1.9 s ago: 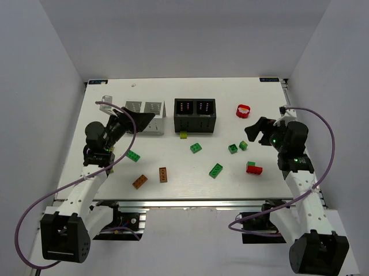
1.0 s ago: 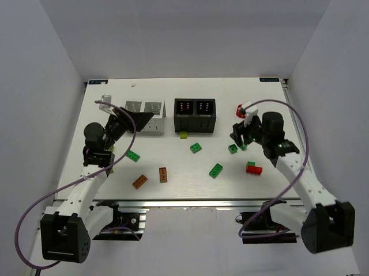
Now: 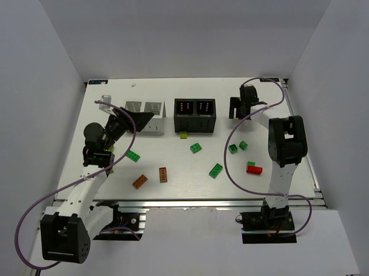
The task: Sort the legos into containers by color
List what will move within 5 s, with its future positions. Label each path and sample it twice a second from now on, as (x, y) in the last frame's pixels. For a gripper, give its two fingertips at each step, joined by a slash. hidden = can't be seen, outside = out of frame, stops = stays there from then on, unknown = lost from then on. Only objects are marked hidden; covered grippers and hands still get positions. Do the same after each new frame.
red rounded lego with flower print: hidden hidden hidden (243, 120) (234, 120) (214, 143) (211, 150) (208, 157) stops
small red lego brick: hidden hidden hidden (243, 123) (231, 121) (210, 144) (207, 151) (204, 157) (203, 159) (204, 158) (201, 152)
robot's left gripper: (147, 113)/(153, 113) (147, 113)/(153, 113) (148, 113)/(154, 113) (151, 115)/(157, 115) (167, 125)/(173, 126) (185, 141)/(191, 143) (191, 147)/(198, 150) (196, 155)/(203, 158) (200, 159)/(206, 162) (203, 163)/(205, 163) (201, 159)/(204, 161)
robot's right gripper: (234, 116)/(249, 117) (235, 115)/(250, 116) (238, 114)/(251, 115) (239, 115)/(251, 116) (233, 122)/(243, 115) (212, 159)/(213, 145) (212, 163)/(213, 147) (210, 166)/(211, 151) stops

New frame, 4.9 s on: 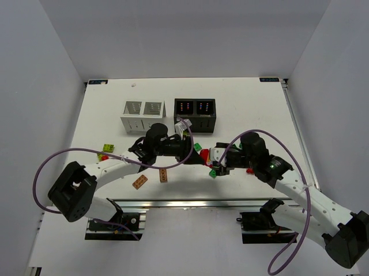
red rounded lego with flower print: (208, 158) (211, 158) (211, 158) hidden hidden hidden hidden hidden hidden hidden (214, 147)
small red lego brick: (204, 156) (180, 125) (151, 113) (130, 107) (124, 103) (127, 101) (130, 102) hidden hidden hidden hidden
robot's left gripper: (201, 160)/(204, 161) (179, 131)/(184, 132) (151, 117)/(157, 118) (127, 111)/(134, 110) (123, 104)/(130, 103) (127, 107)/(133, 106) (129, 109)/(135, 108) (128, 108)/(136, 107) (132, 96)/(139, 95) (189, 125)/(196, 129) (205, 145)/(211, 150)
robot's right gripper: (210, 166)/(210, 150) (212, 164)/(213, 149) (213, 162)/(215, 147) (210, 164)/(212, 149) (210, 164)/(212, 149) (210, 164)/(212, 149) (209, 164)/(211, 149) (209, 164)/(211, 149) (209, 165)/(210, 150) (209, 157)/(214, 142) (210, 154)/(216, 139)

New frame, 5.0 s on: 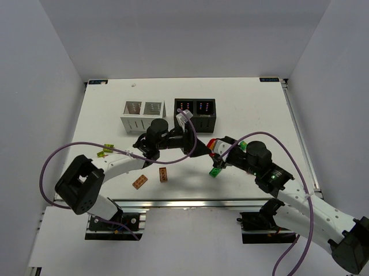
red rounded lego with flower print: (213, 147) (213, 148) (211, 149) (203, 138) (156, 105) (128, 101) (129, 103) (132, 107) (134, 109) hidden hidden
robot's left gripper: (205, 145)/(211, 151) (207, 150)/(212, 154) (209, 149)/(212, 152) (206, 145)/(208, 148) (150, 102)/(155, 103) (125, 104)/(132, 102) (126, 105)/(132, 104) (125, 106)/(134, 104) (120, 101)/(133, 98) (132, 99)/(148, 99) (139, 108)/(156, 110)
robot's right gripper: (209, 154)/(216, 139) (209, 155)/(215, 140) (207, 157)/(212, 142) (207, 158)/(214, 139) (210, 153)/(214, 145) (213, 149)/(213, 149) (213, 148)/(213, 148) (212, 150)/(214, 146) (212, 153)/(221, 135) (218, 143)/(229, 128) (244, 157)/(253, 145)

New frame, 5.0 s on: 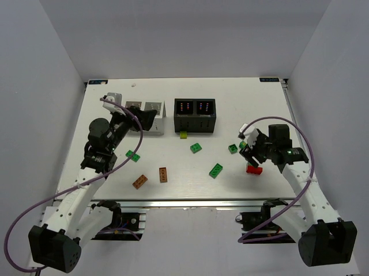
long red lego brick: (254, 170) hidden (254, 170) (254, 170) (252, 171) (244, 164) (235, 157) (214, 160) (208, 165) hidden hidden
small green lego brick: (251, 164) hidden hidden hidden hidden hidden (234, 151) (211, 154) (203, 159) (201, 160) (199, 158)
robot's left gripper: (139, 107)/(155, 110) (137, 106)/(154, 110) (137, 106)/(154, 110) (137, 106)/(154, 110) (145, 107)/(159, 111) (171, 120)/(179, 126) (178, 129)/(186, 132) (178, 129)/(186, 133) (181, 133)/(188, 135) (189, 146)/(197, 147) (193, 151)/(201, 152)
robot's right gripper: (246, 159)/(254, 146) (253, 176)/(255, 162) (256, 175)/(257, 162) (255, 174)/(256, 166) (252, 171)/(252, 165) (240, 167)/(241, 161) (235, 160)/(236, 154) (215, 161)/(215, 155) (209, 169)/(209, 163) (206, 168)/(206, 163) (204, 165)/(204, 159)

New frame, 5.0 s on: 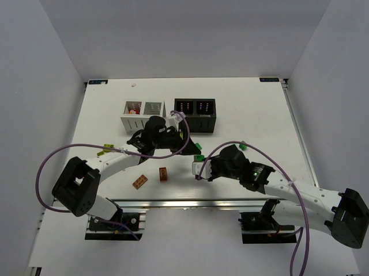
long red lego brick: hidden hidden hidden (202, 167) (202, 167) (201, 167) (201, 167) (202, 162) (197, 151) (191, 141) (191, 150)
small green lego brick: (199, 158) (200, 156) (200, 156) (187, 137) (179, 126) hidden hidden hidden hidden (155, 114) (155, 114)
robot's left gripper: (194, 151)/(201, 152) (196, 153)/(202, 154) (199, 154)/(202, 155) (189, 139)/(192, 140) (168, 112)/(174, 112) (150, 110)/(156, 109) (144, 110)/(156, 109) (157, 109)/(166, 109) (183, 132)/(188, 139) (180, 129)/(185, 140) (184, 134)/(188, 144)
robot's right gripper: (204, 164)/(204, 159) (204, 161)/(204, 156) (204, 162)/(205, 157) (203, 166)/(203, 161) (204, 169)/(203, 164) (203, 170)/(203, 164) (204, 170)/(203, 164) (204, 165)/(204, 160) (202, 157)/(203, 152) (191, 149)/(190, 144) (192, 156)/(191, 151)

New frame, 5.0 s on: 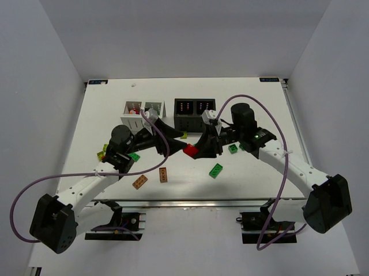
long red lego brick: (191, 151) (190, 149) (190, 146) (186, 142) (155, 112) (135, 104) (134, 108) stops
robot's left gripper: (184, 134)/(188, 144) (187, 138)/(189, 149) (189, 142)/(191, 150) (189, 143)/(190, 147) (154, 112)/(157, 113) (127, 97)/(132, 96) (129, 107)/(134, 106) (125, 108)/(137, 105) (110, 109)/(126, 100) (99, 147)/(114, 135) (97, 165)/(112, 155)
robot's right gripper: (192, 156)/(191, 151) (191, 155)/(190, 150) (191, 152)/(190, 147) (191, 152)/(191, 145) (194, 141)/(195, 137) (198, 135)/(198, 135) (199, 135)/(199, 135) (199, 136)/(199, 135) (201, 135)/(202, 132) (205, 131)/(207, 127) (209, 128)/(211, 123)

